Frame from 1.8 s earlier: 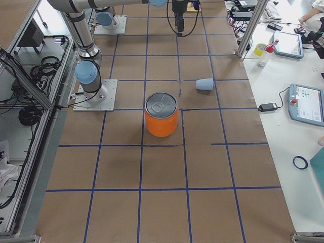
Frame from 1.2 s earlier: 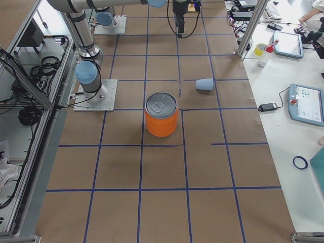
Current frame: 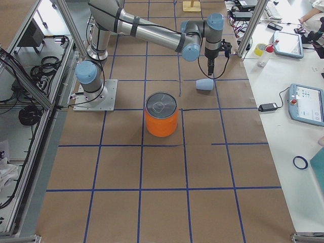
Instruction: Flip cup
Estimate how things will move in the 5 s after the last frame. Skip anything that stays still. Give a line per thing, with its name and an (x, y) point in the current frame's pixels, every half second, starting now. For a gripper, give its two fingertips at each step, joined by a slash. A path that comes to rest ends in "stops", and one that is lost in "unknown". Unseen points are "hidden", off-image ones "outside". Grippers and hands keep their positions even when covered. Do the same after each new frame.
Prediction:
light blue cup: (205, 85) (205, 85) (205, 85) (205, 85) (204, 82) (201, 70) (194, 53) (185, 44) (180, 45) stops
robot's right gripper: (209, 63)/(210, 74) (212, 74)/(212, 85) (210, 76)/(210, 87) (209, 79)/(210, 90) (208, 80)/(209, 90) (207, 70)/(210, 79) (193, 46)/(200, 52) (181, 39)/(191, 42) (175, 42)/(184, 43) stops

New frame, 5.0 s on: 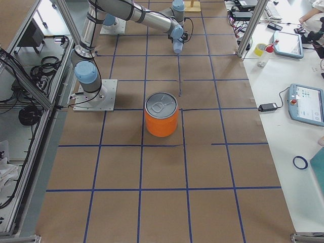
light blue cup: (178, 45) (178, 45) (178, 45) (178, 45) (178, 45) (178, 45) (178, 45) (178, 45) (180, 39) (184, 31) (188, 23)
robot's left gripper: outside outside outside outside (180, 16)/(183, 17) (180, 33)/(183, 34) (179, 38)/(181, 39) (178, 40)/(180, 42) (178, 42)/(179, 43) (183, 38)/(184, 39) (188, 29)/(188, 29)
robot's right gripper: (172, 43)/(183, 44) (171, 44)/(182, 45) (172, 36)/(184, 37) (174, 32)/(186, 35) (178, 30)/(189, 36) (180, 26)/(188, 34) (177, 24)/(183, 34) (177, 23)/(180, 33) stops

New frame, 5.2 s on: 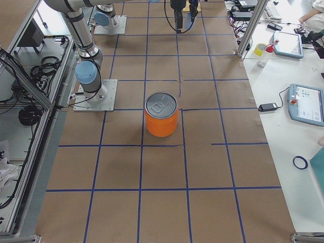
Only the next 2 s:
robot's left gripper: (191, 23)/(192, 23) (197, 15)/(197, 15) (196, 17)/(197, 17) (195, 17)/(196, 19) (192, 7)/(194, 13)

